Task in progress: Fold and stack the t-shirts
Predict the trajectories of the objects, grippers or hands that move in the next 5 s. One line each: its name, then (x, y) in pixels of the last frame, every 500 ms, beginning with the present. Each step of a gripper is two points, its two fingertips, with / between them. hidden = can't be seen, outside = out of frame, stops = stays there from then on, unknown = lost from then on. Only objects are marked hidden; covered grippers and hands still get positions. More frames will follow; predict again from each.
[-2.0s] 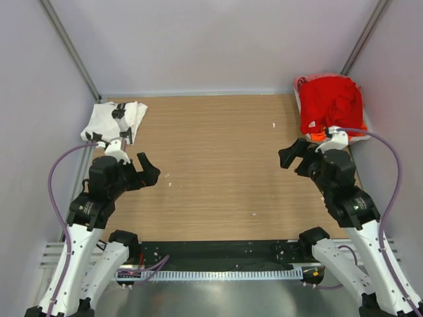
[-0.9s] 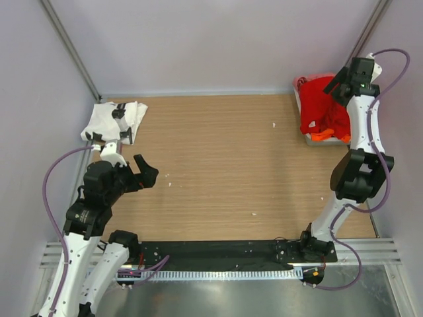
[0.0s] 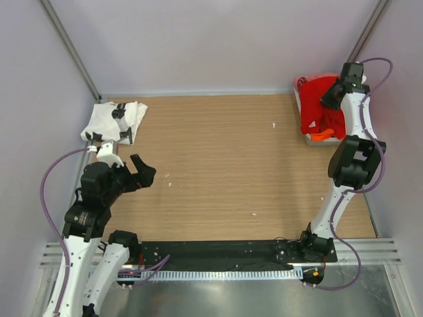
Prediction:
red t-shirt: (329, 106) (277, 114) (233, 132) (224, 177) stops
robot's left gripper: (132, 173)/(155, 169) (132, 173)/(155, 169) (132, 173)/(155, 169) (133, 174)/(155, 169) (123, 174)/(146, 168) (115, 176)/(138, 167) (114, 176)/(138, 168) (114, 176)/(138, 168) (115, 176)/(139, 167) (118, 175)/(142, 167) (136, 184)/(158, 174)
robot's right gripper: (322, 104)/(322, 104) (241, 47)/(241, 47) (285, 73)/(302, 80) (269, 142)/(291, 150) (175, 220)/(193, 211) (152, 216)/(164, 208) (164, 215)/(169, 212) (172, 213)/(172, 213) (198, 209)/(198, 209) (237, 203)/(243, 202) (213, 217)/(231, 211)

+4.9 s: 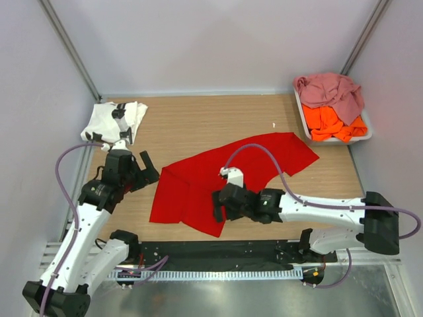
red t-shirt: (226, 180) (226, 180) (226, 180) (226, 180) (226, 179) (227, 178) (228, 176) (231, 174) (234, 171) stops
robot's left gripper: (135, 183)/(157, 173) (148, 200)/(170, 191) (146, 199)/(167, 188) (145, 198)/(166, 187) (145, 199)/(166, 188) (146, 198)/(167, 187) (147, 199)/(168, 188) (152, 209)/(172, 199) (152, 214)/(172, 205) (151, 215)/(171, 207) (148, 219)/(169, 211)
robot's right gripper: (215, 214)/(233, 208) (211, 238)/(227, 232) (211, 234)/(215, 233) (209, 233)/(210, 232) (208, 235)/(222, 228) (201, 231)/(214, 225) (213, 225)/(213, 225) (246, 174)/(246, 174) (269, 159)/(269, 159) (282, 154)/(282, 154) (283, 154)/(283, 154)

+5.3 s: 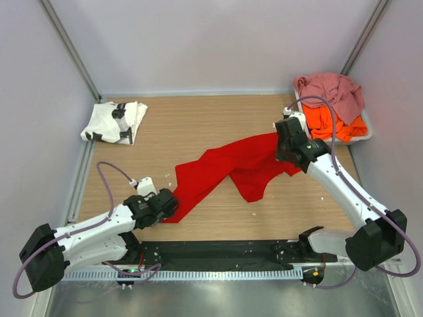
red t-shirt: (235, 170) (235, 170) (235, 170) (251, 160) (235, 177) (233, 196) (233, 195) (220, 183) (215, 184) (216, 184) (219, 177)
robot's left gripper: (147, 218)/(167, 210) (155, 215)/(162, 212) (159, 213)/(159, 213) (156, 170)/(156, 170) (103, 131)/(103, 131) (63, 150)/(63, 150) (136, 111)/(136, 111) (136, 122)/(158, 122) (142, 151)/(165, 144) (159, 179)/(178, 172) (163, 160)/(181, 154)
robot's right gripper: (284, 154)/(284, 154) (284, 156)/(284, 156) (283, 157)/(283, 157) (296, 127)/(296, 127) (377, 124)/(377, 124) outside (309, 60)/(309, 60) (241, 94)/(261, 88) (249, 112)/(271, 112) (251, 158)/(272, 159) (267, 150)/(287, 154)

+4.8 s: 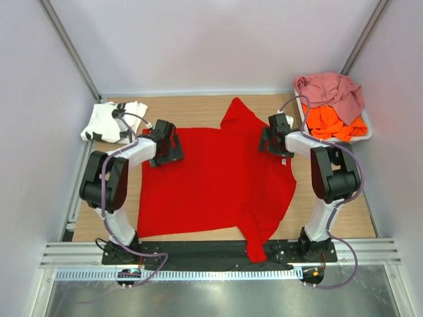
robot's left gripper: (161, 165)/(180, 159) (159, 163)/(181, 158) (135, 173)/(159, 169) (126, 176)/(151, 170) (124, 175)/(149, 170) (125, 175)/(149, 170) (124, 175)/(149, 170) (127, 175)/(151, 170) (181, 194)/(203, 195) (239, 230)/(256, 238) (254, 240)/(270, 250)
robot's right gripper: (265, 151)/(285, 155) (262, 142)/(282, 146) (243, 104)/(255, 109) (239, 113)/(248, 118) (236, 114)/(243, 118) (236, 115)/(237, 115) (214, 101)/(219, 105) (226, 111)/(239, 117) (268, 181)/(285, 188) (278, 174)/(294, 183) (279, 175)/(295, 184)

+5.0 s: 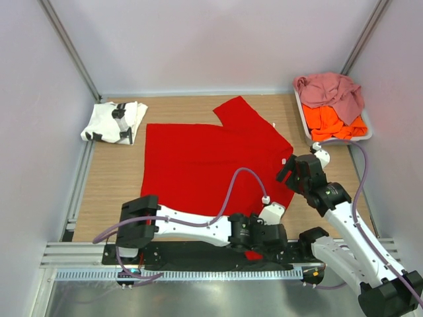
robot's left gripper: (255, 240)/(271, 250) (254, 248)/(258, 251) (258, 248)/(258, 248) (212, 236)/(236, 240) (191, 217)/(214, 216) (157, 212)/(178, 202) (158, 217)/(178, 206) (157, 221)/(176, 209) (144, 231)/(162, 215) (143, 227)/(155, 216) (147, 221)/(153, 216)
robot's right gripper: (279, 175)/(295, 184) (279, 174)/(296, 183) (279, 174)/(296, 183) (276, 176)/(294, 184) (251, 203)/(267, 203) (245, 253)/(262, 243) (245, 254)/(259, 245) (255, 245)/(255, 245) (256, 225)/(256, 225) (262, 219)/(263, 219) (267, 219)/(267, 218)

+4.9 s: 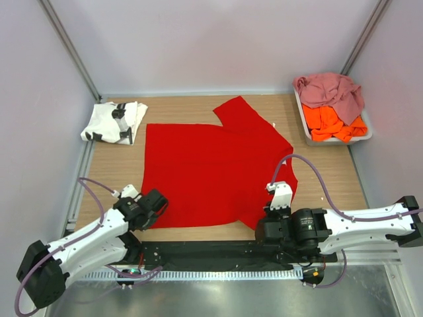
red t-shirt: (219, 174) (219, 173) (219, 173) (220, 171) (221, 161) (222, 158) stops
robot's left gripper: (149, 220)/(149, 220) (146, 227)/(158, 215) (154, 221)/(158, 217) (158, 211)/(158, 211) (156, 194)/(156, 194) (160, 180)/(160, 180) (150, 168)/(166, 162) (147, 189)/(162, 181) (160, 188)/(169, 184) (152, 171)/(162, 167) (141, 185)/(155, 176)
robot's right gripper: (267, 219)/(267, 219) (265, 218)/(265, 218) (267, 215)/(267, 215) (269, 210)/(269, 210) (264, 178)/(264, 178) (266, 157)/(266, 157) (258, 147)/(274, 144) (267, 159)/(290, 161) (265, 166)/(288, 168) (265, 166)/(288, 169) (285, 165)/(306, 176)

